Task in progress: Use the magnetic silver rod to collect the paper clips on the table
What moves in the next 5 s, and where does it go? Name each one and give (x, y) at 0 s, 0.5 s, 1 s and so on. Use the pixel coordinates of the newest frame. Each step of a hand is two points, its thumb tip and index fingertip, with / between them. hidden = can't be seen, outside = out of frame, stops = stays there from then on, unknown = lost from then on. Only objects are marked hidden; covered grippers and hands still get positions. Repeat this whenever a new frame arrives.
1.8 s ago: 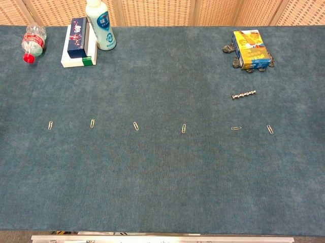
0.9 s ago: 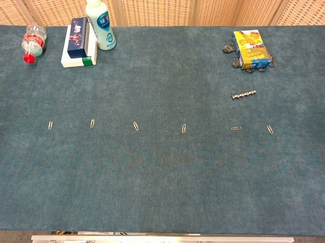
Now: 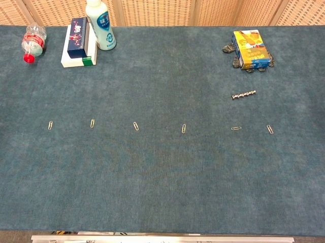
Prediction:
right robot hand: outside (317, 71)/(315, 54) (299, 82)/(295, 67) (287, 89)/(283, 75) (280, 91)/(274, 78) (272, 92)/(266, 81) (265, 94)/(260, 83) (259, 94)/(255, 85) (254, 95)/(251, 86) (254, 95)/(250, 86) (252, 96)/(249, 88)

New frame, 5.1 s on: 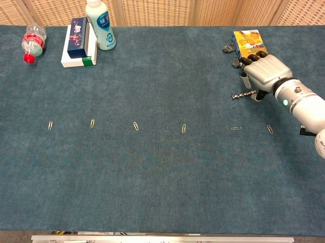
silver magnetic rod: (244, 95) (244, 95) (243, 94) (243, 94) (245, 94) (249, 95) (255, 98) (267, 105) (280, 113) (285, 117) (284, 120)
right robot hand: (252, 96)/(249, 88) (251, 96)/(248, 89) (250, 95)/(248, 90) (250, 93)/(248, 90) (252, 92)/(250, 89) (255, 92)/(253, 89) (261, 94)/(258, 91) (273, 102)/(271, 99) (286, 110)/(284, 107) (291, 115)/(289, 111) (290, 118)/(288, 115)

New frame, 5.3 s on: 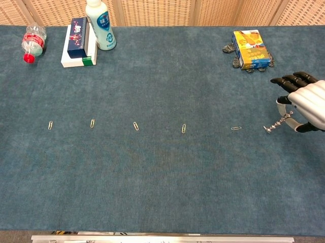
silver magnetic rod: (280, 121) (261, 116) (251, 114) (248, 116) (241, 114) (225, 109) (212, 108) (201, 111) (191, 115) (189, 116) (183, 120)
metal paper clip: (267, 130) (249, 124) (240, 123) (238, 124) (231, 122) (216, 118) (204, 117) (194, 119) (186, 124) (185, 123) (179, 127)
metal paper clip: (236, 128) (236, 128) (236, 128) (238, 128) (232, 125) (217, 121) (206, 120) (196, 122) (187, 127) (186, 127) (181, 131)
metal paper clip: (184, 129) (184, 129) (184, 129) (184, 129) (184, 129) (184, 129) (184, 129) (184, 129) (184, 129) (183, 129) (177, 133)
right robot hand: (286, 119)/(284, 116) (267, 112)/(264, 109) (256, 111)/(254, 108) (253, 113)/(251, 110) (245, 111)/(243, 108) (229, 107)/(227, 104) (216, 106)/(213, 103) (205, 108)/(202, 105) (194, 112)/(191, 109) (192, 112)/(189, 109) (186, 117)/(182, 114)

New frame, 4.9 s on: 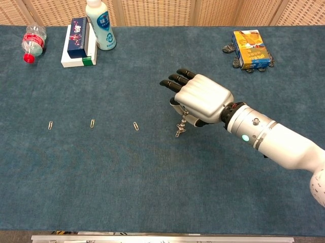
silver magnetic rod: (183, 120) (181, 119) (186, 117) (191, 117) (186, 118) (174, 121) (159, 129) (147, 137) (143, 146) (143, 152) (143, 152)
metal paper clip: (180, 128) (177, 127) (182, 124) (187, 125) (183, 126) (172, 129) (159, 135) (148, 142) (151, 151) (154, 156) (154, 156)
metal paper clip: (181, 131) (179, 130) (184, 128) (190, 129) (186, 130) (175, 133) (162, 138) (151, 146) (152, 154) (155, 159) (155, 159)
metal paper clip: (178, 133) (176, 133) (181, 131) (186, 132) (183, 133) (172, 136) (159, 142) (148, 149) (150, 157) (153, 161) (153, 161)
right robot hand: (186, 117)/(183, 114) (183, 116)/(180, 113) (188, 113)/(185, 111) (193, 113)/(189, 111) (188, 115)/(184, 112) (175, 118)/(171, 116) (160, 125)/(156, 123) (146, 133)/(141, 131) (140, 141)/(118, 128) (154, 132)/(111, 104) (205, 96)/(166, 51)

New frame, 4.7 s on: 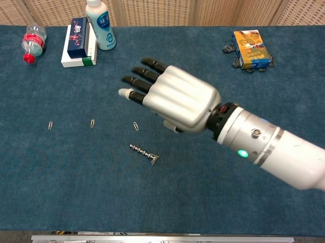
right robot hand: (165, 123)/(120, 92) (232, 78)/(196, 24) (283, 60)/(268, 16) (323, 45)/(324, 10) outside outside outside outside outside outside outside
left robot hand: outside outside outside (12, 140)/(26, 127) (27, 126)/(58, 128) (39, 121)/(80, 121) (53, 125)/(88, 121) (62, 132)/(91, 130) (74, 139)/(101, 137) (82, 143)/(108, 140) (82, 144)/(107, 142)

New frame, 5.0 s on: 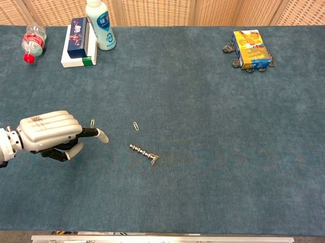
silver magnetic rod: (143, 152) (143, 152) (143, 152) (143, 152) (143, 152) (143, 152) (143, 152) (143, 152) (140, 153) (137, 154) (135, 155)
metal paper clip: (154, 156) (154, 156) (154, 156) (154, 156) (154, 156) (154, 156) (154, 156) (154, 156) (152, 156) (149, 156) (147, 157)
left robot hand: (82, 144)/(107, 142) (83, 146)/(108, 144) (94, 147)/(119, 145) (106, 149)/(131, 148) (112, 150)/(135, 149) (113, 148)/(135, 147) (115, 147)/(136, 146) (117, 148)/(139, 147) (116, 148)/(135, 149) (115, 147)/(130, 151) (113, 146)/(128, 150)

